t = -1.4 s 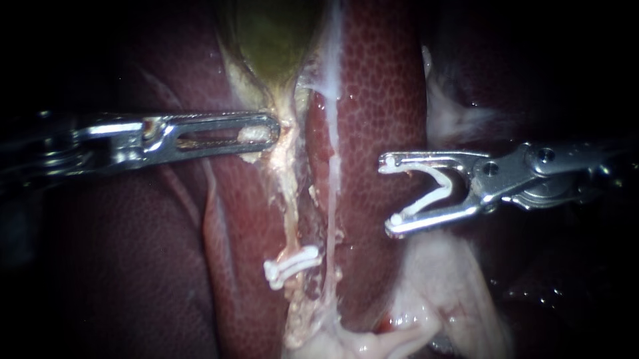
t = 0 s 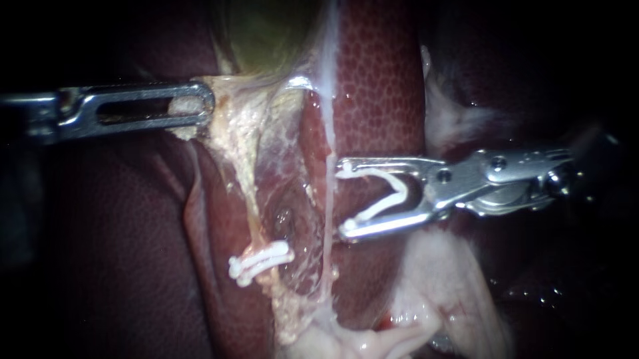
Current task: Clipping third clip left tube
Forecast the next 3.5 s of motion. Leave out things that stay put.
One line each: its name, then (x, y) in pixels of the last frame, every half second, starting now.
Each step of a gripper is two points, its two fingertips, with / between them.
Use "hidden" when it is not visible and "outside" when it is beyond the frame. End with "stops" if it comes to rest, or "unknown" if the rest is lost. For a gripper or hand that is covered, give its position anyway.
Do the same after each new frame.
white surgical clip: (375, 196) (309, 218) (260, 231) (238, 229) (245, 215) (245, 213) (240, 212) (240, 210)
right gripper: (336, 166)/(340, 233) (280, 185)/(275, 250) (233, 201)/(227, 264) (204, 206)/(209, 264) (208, 193)/(214, 248) (208, 196)/(212, 242) (203, 203)/(205, 232) (202, 207)/(204, 221)

